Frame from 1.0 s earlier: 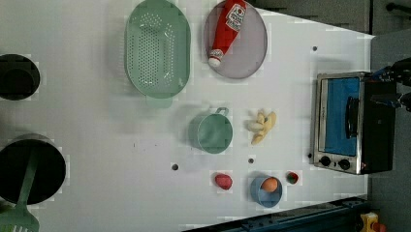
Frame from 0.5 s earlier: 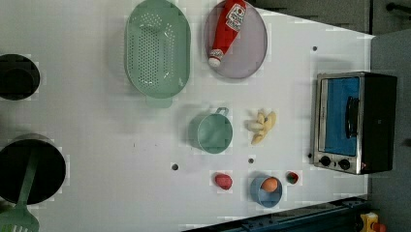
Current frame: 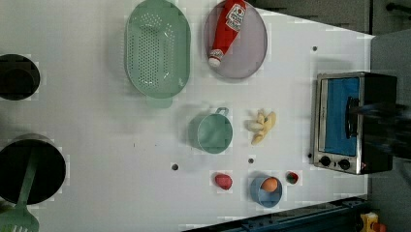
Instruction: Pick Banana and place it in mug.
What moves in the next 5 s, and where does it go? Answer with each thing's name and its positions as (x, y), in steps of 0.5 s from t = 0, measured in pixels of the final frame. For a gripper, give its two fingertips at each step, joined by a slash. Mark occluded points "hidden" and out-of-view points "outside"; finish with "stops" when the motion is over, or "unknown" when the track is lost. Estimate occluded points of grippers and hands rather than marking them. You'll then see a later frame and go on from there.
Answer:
peeled banana toy: (262, 126) (262, 126) (262, 126) (268, 126) (276, 125) (284, 125) (330, 134) (320, 137) (268, 137) (217, 137) (189, 147)
robot gripper: (350, 110)/(365, 138) (275, 133)/(291, 152) (271, 114)/(285, 133) (273, 111)/(286, 128) (279, 113)/(290, 127) (285, 115)/(294, 126) (337, 121)/(344, 128) (329, 123)/(335, 131) (277, 124)/(282, 134) (229, 124)/(233, 138) (246, 116)/(255, 137)

